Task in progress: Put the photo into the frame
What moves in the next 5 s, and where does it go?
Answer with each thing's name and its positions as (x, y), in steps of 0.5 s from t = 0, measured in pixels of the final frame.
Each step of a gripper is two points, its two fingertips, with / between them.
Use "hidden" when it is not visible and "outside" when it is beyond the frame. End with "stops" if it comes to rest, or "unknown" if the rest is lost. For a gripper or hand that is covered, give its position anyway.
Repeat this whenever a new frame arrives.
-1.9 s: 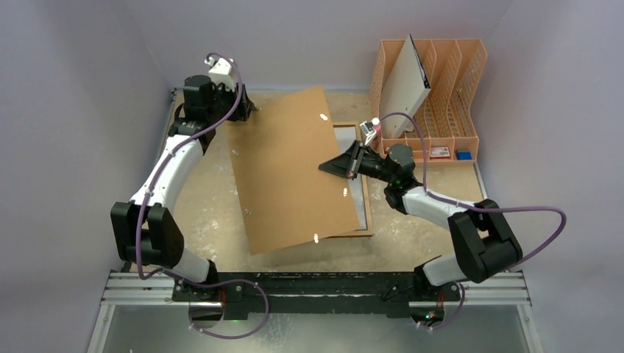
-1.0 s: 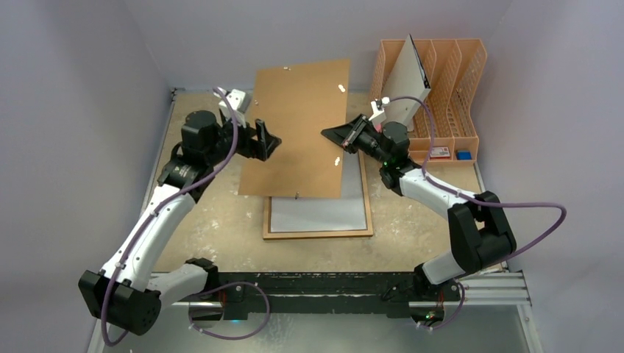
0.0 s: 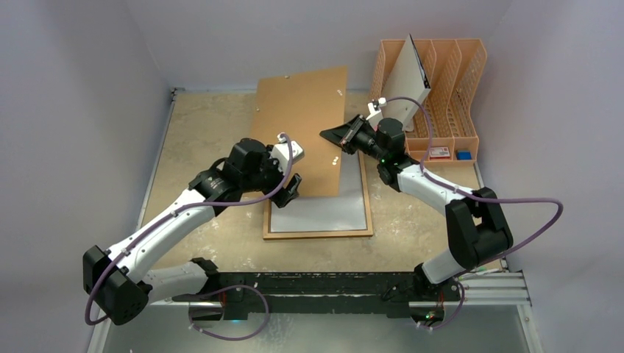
brown backing board: (297, 135) (298, 136) (299, 146) (314, 159) (317, 167) (315, 172) (314, 170) (315, 167) (315, 168) (313, 171) (312, 173)
robot's left gripper: (283, 175)/(298, 194) (280, 176)/(292, 190) (270, 171)/(288, 185) (261, 164)/(284, 164) (244, 173)/(262, 166) (247, 183)/(264, 176) (252, 186)/(265, 181) stops
robot's right gripper: (321, 133)/(321, 133) (321, 134)/(321, 134) (325, 143)/(325, 143) (339, 153)/(339, 153) (342, 161)/(342, 161) (339, 166)/(339, 166) (338, 164)/(338, 164) (338, 159)/(338, 159) (337, 165)/(337, 165) (336, 165)/(336, 165) (330, 164)/(341, 170)

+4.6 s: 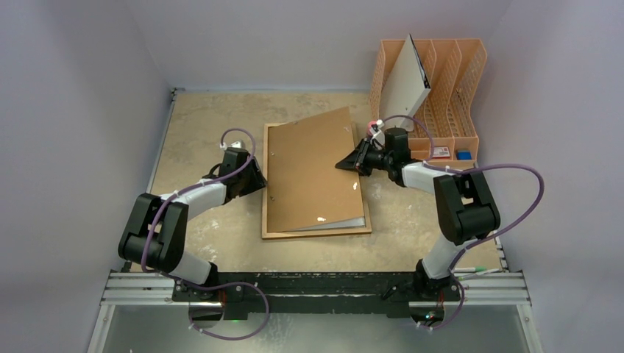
robot's left gripper: (254, 187)/(266, 182) (254, 187)/(267, 182) (251, 186)/(268, 179) (255, 184)/(269, 178) (258, 189)/(267, 185) (260, 188)/(268, 185) (260, 187)/(268, 184) (261, 187)/(268, 184) (261, 187)/(268, 184) (256, 186)/(266, 182) (256, 203)/(263, 200)
robot's right gripper: (336, 166)/(337, 167) (328, 165)/(343, 171) (339, 169)/(362, 173) (349, 169)/(373, 173) (351, 189)/(372, 191) (356, 197)/(369, 197) (356, 198)/(371, 198) (361, 198)/(367, 198) (360, 198)/(370, 199) (340, 183)/(353, 184) (286, 203)/(290, 203)

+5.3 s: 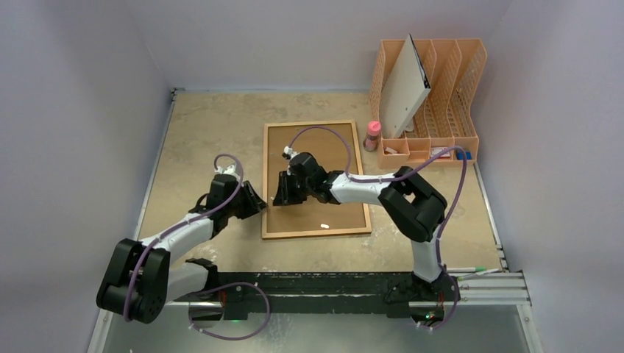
robot's left gripper: (261, 207)/(266, 204) (262, 208)/(266, 206) (263, 208)/(266, 206) (263, 208)/(266, 206) (262, 208)/(266, 206) (265, 188)/(271, 186) stops
robot's right gripper: (274, 203)/(279, 202) (270, 198)/(273, 197) (268, 199)/(271, 199) (266, 198)/(269, 198) (271, 197)/(275, 198) (284, 163)/(290, 165) (275, 158)/(281, 160) (269, 154)/(275, 155) stops

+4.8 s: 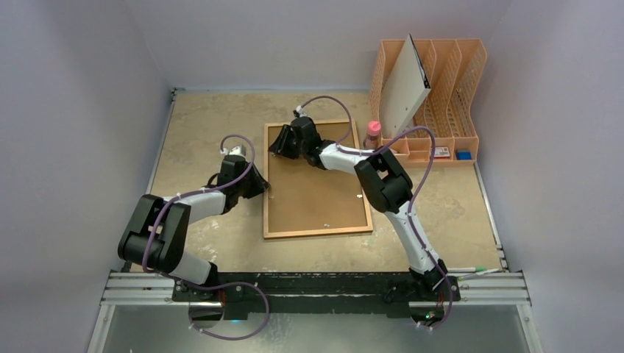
robot's right gripper: (269, 150)/(275, 152) (269, 151)/(274, 153) (269, 152)/(273, 154) (269, 153)/(272, 154) (269, 153)/(272, 154) (269, 154)/(272, 155) (268, 153)/(272, 154) (267, 152)/(271, 153) (263, 152)/(268, 153) (275, 154)/(282, 156) (316, 169)/(330, 171)

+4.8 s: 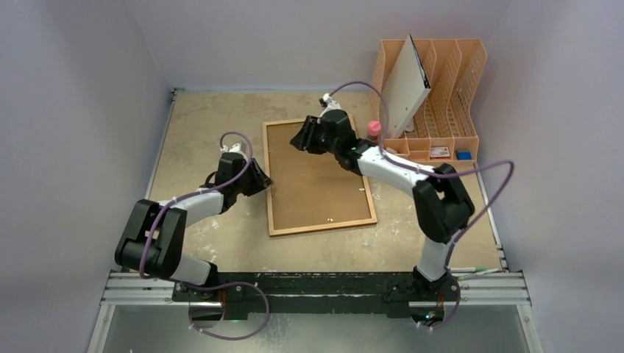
brown backing board: (315, 174) (315, 174) (315, 174) (315, 174) (314, 174) (308, 178) (304, 187) (306, 195) stops
wooden picture frame: (315, 174) (315, 174) (315, 174) (315, 174) (314, 174) (308, 178) (304, 187) (306, 195) stops
robot's left gripper: (265, 184)/(272, 181) (264, 188)/(271, 185) (257, 184)/(269, 179) (263, 108)/(280, 106) (281, 118)/(295, 117) (265, 133)/(277, 132) (236, 168)/(252, 165) (235, 197)/(250, 191) (236, 204)/(251, 196) stops
robot's right gripper: (291, 142)/(300, 144) (335, 189)/(355, 193) (367, 189)/(391, 198) (357, 206)/(378, 213) (349, 227)/(367, 232) (341, 217)/(359, 225) (346, 202)/(366, 208) (356, 194)/(376, 199) (362, 203)/(382, 207) (366, 206)/(381, 210) (370, 207)/(375, 209)

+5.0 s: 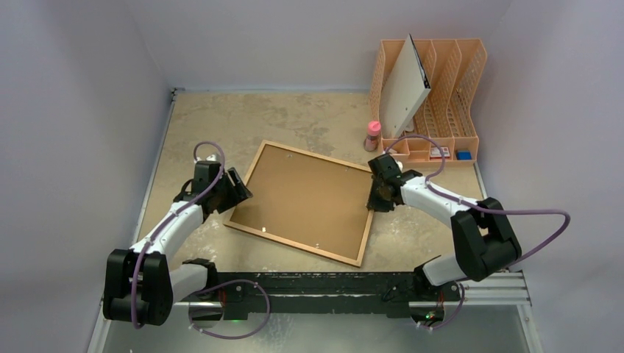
robot's left gripper: (236, 202)/(251, 194) (232, 196)/(247, 187) (230, 200)/(241, 192) (233, 199)/(235, 198) (235, 205)/(237, 203) (235, 205)/(237, 203) (235, 205)/(237, 204) (235, 206)/(238, 205) (235, 201)/(243, 195) (241, 191)/(251, 184) (244, 189)/(251, 184)
robot's right gripper: (371, 207)/(375, 209) (365, 188)/(383, 194) (321, 187)/(334, 189) (302, 189)/(315, 191) (254, 201)/(265, 203) (242, 195)/(252, 197) (240, 195)/(248, 197) (244, 196)/(253, 198) (262, 169)/(272, 172) (284, 160)/(294, 165) (280, 157)/(289, 162)

